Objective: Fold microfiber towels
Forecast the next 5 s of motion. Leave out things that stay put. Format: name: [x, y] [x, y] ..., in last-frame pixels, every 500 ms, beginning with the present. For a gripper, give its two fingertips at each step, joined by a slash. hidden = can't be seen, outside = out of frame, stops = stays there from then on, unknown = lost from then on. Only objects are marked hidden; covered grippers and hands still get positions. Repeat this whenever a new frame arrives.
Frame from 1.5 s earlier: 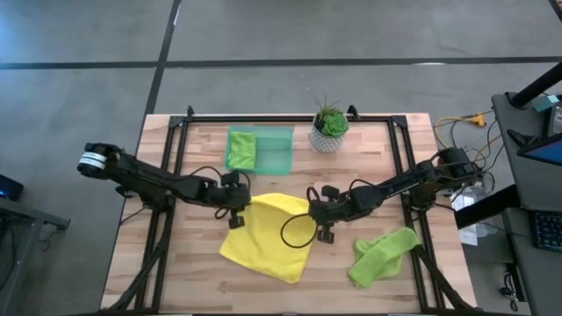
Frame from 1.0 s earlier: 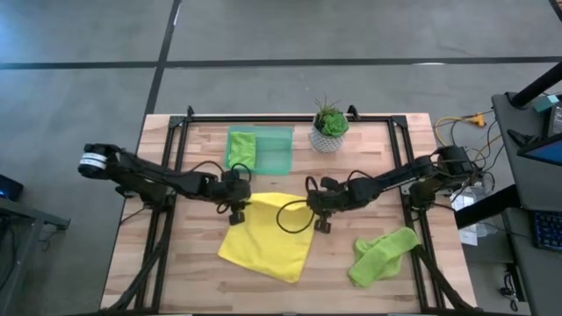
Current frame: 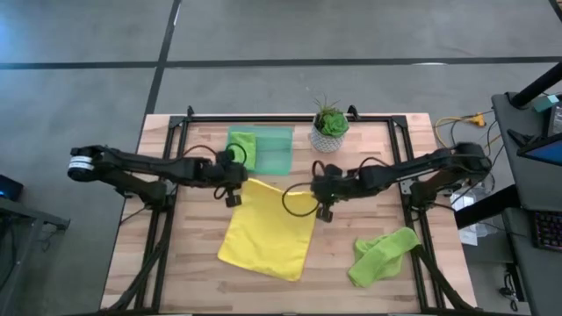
yellow microfiber towel: [269, 230] [267, 234] [266, 239] [265, 242] [265, 244] [264, 245] [264, 245] [264, 245] [266, 246] [269, 249] [270, 249]
robot's left gripper: [246, 179]/[246, 179] [236, 189]/[236, 189] [227, 212]/[227, 212] [227, 230]/[227, 230] [224, 245]/[224, 245] [222, 248]/[222, 248] [222, 249]/[222, 249] [221, 248]/[221, 248] [216, 249]/[215, 253] [222, 240]/[221, 248] [237, 212]/[237, 218]
robot's right gripper: [313, 196]/[313, 196] [311, 210]/[311, 210] [298, 241]/[298, 241] [296, 258]/[296, 258] [298, 266]/[298, 266] [297, 269]/[297, 269] [296, 273]/[296, 273] [297, 278]/[297, 278] [298, 281]/[298, 278] [293, 269]/[296, 260] [299, 246]/[304, 237]

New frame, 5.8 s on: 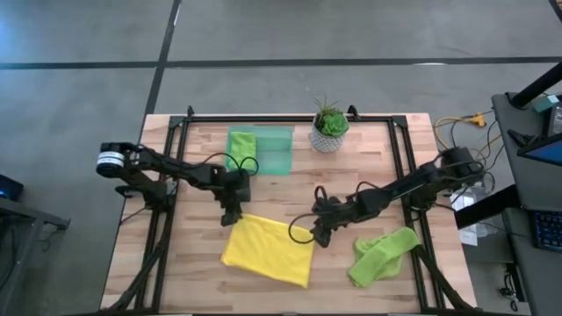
yellow microfiber towel: [270, 249] [270, 249] [273, 239] [280, 220] [278, 219] [277, 218] [277, 219] stops
robot's left gripper: [239, 219]/[239, 221] [240, 220]/[240, 221] [243, 215]/[243, 215] [250, 189]/[250, 189] [243, 195]/[243, 195] [239, 209]/[239, 209] [240, 224]/[240, 224] [242, 220]/[241, 226] [235, 216]/[238, 220] [241, 213]/[244, 213] [233, 221]/[236, 221]
robot's right gripper: [310, 231]/[314, 223] [307, 239]/[310, 232] [312, 234]/[312, 233] [317, 201]/[317, 201] [317, 210]/[317, 210] [311, 225]/[311, 225] [312, 233]/[312, 232] [310, 238]/[312, 230] [296, 227]/[299, 218] [280, 219]/[281, 211] [259, 212]/[260, 204]

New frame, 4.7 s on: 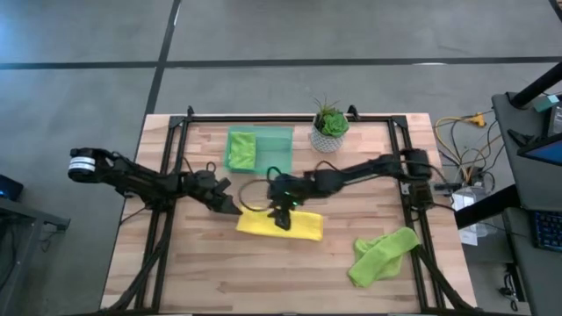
robot's left gripper: [240, 214]/[243, 215] [232, 221]/[234, 222] [234, 218]/[235, 219] [235, 213]/[236, 217] [238, 211]/[238, 217] [240, 219]/[239, 224] [241, 227]/[240, 231] [245, 225]/[244, 228] stops
robot's right gripper: [269, 215]/[270, 208] [263, 215]/[263, 208] [262, 213]/[262, 213] [259, 217]/[259, 217] [258, 220]/[258, 220] [255, 220]/[255, 220] [257, 218]/[257, 218] [258, 217]/[258, 217] [258, 214]/[258, 214] [266, 207]/[267, 200] [271, 223]/[271, 223]

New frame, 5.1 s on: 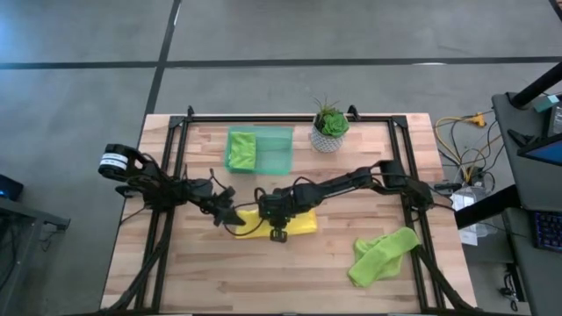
yellow microfiber towel: [277, 222] [278, 219] [289, 217] [299, 214] [310, 211] [298, 212] [287, 213] stops
robot's left gripper: [245, 225]/[245, 225] [255, 221]/[255, 221] [271, 216]/[271, 216] [291, 214]/[291, 214] [304, 209]/[304, 209] [286, 211]/[286, 211] [271, 205]/[271, 205] [274, 206]/[274, 206] [274, 207]/[274, 207] [279, 206]/[279, 206] [292, 209]/[292, 209]
robot's right gripper: [271, 221]/[271, 221] [270, 216]/[270, 216] [301, 208]/[301, 208] [322, 214]/[322, 214] [321, 210]/[321, 209] [300, 217]/[300, 217] [269, 225]/[269, 225] [270, 223]/[270, 223] [280, 212]/[280, 212] [310, 210]/[310, 210] [300, 219]/[300, 219]

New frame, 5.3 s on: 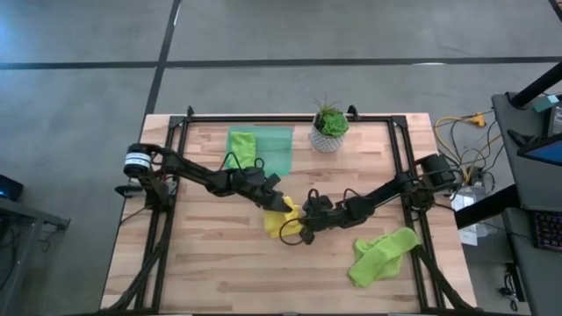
robot's left gripper: [292, 211]/[292, 211] [287, 214]/[292, 214] [282, 219]/[284, 223] [283, 214]/[283, 224] [280, 211]/[281, 221] [278, 221]/[279, 230] [273, 213]/[274, 222] [270, 211]/[270, 212] [273, 235]/[273, 235] [275, 234]/[275, 234] [271, 229]/[271, 229]
robot's right gripper: [299, 221]/[299, 221] [300, 221]/[300, 221] [308, 217]/[308, 217] [303, 218]/[304, 216] [301, 223]/[301, 210] [300, 224]/[299, 211] [299, 221]/[300, 209] [307, 232]/[307, 231] [304, 221]/[304, 221] [314, 224]/[314, 224] [304, 231]/[308, 229]

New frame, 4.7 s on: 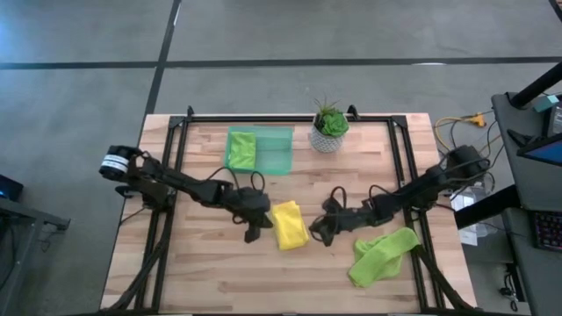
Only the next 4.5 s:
yellow microfiber towel: [289, 225] [289, 225] [289, 225] [289, 225] [286, 229] [281, 233] stops
robot's left gripper: [273, 227]/[273, 227] [269, 231]/[269, 231] [268, 231]/[268, 231] [280, 219]/[280, 219] [276, 215]/[276, 215] [262, 233]/[262, 233] [265, 226]/[265, 226] stops
robot's right gripper: [309, 228]/[309, 228] [302, 234]/[309, 231] [303, 238]/[310, 236] [304, 245]/[313, 246] [300, 250]/[309, 248] [298, 243]/[306, 243] [299, 235]/[305, 238] [298, 229]/[304, 232] [295, 226]/[302, 227] [291, 227]/[293, 227]

